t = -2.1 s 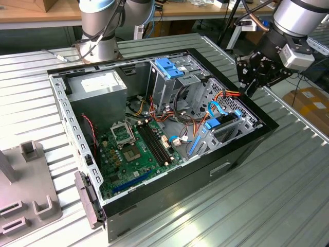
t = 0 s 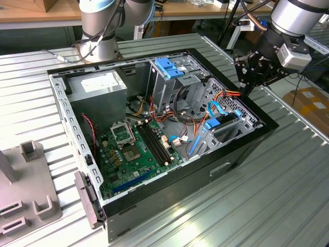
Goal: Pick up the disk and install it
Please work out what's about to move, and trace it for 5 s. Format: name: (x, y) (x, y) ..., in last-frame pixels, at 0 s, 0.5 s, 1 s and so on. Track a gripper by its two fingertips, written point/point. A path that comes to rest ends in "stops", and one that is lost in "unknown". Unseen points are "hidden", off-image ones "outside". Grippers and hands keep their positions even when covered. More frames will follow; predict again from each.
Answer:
black SATA power connector with wires: (243, 94) (243, 94) (243, 93) (244, 92) (244, 92) (239, 93) (234, 95) (233, 95) (233, 96) stops
gripper: (240, 91)/(247, 92) (241, 91)/(245, 92) (242, 91)/(244, 91) (244, 89)/(246, 89) (243, 88)/(245, 89) (240, 89)/(242, 90) (234, 91)/(237, 91) (232, 92)/(235, 92) (233, 92)/(235, 92) (234, 93)/(237, 94) (235, 94)/(238, 95)

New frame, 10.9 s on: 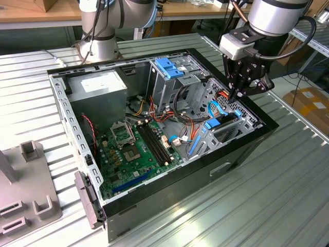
black SATA power connector with wires: (230, 100) (230, 100) (229, 100) (228, 100) (228, 99) (227, 99) (228, 103) (229, 104) (229, 105) stops
gripper: (233, 97)/(235, 98) (233, 97)/(235, 98) (232, 97)/(233, 99) (230, 96)/(232, 98) (230, 97)/(231, 99) (228, 97)/(230, 98) (231, 100)/(232, 102) (231, 103)/(233, 104) stops

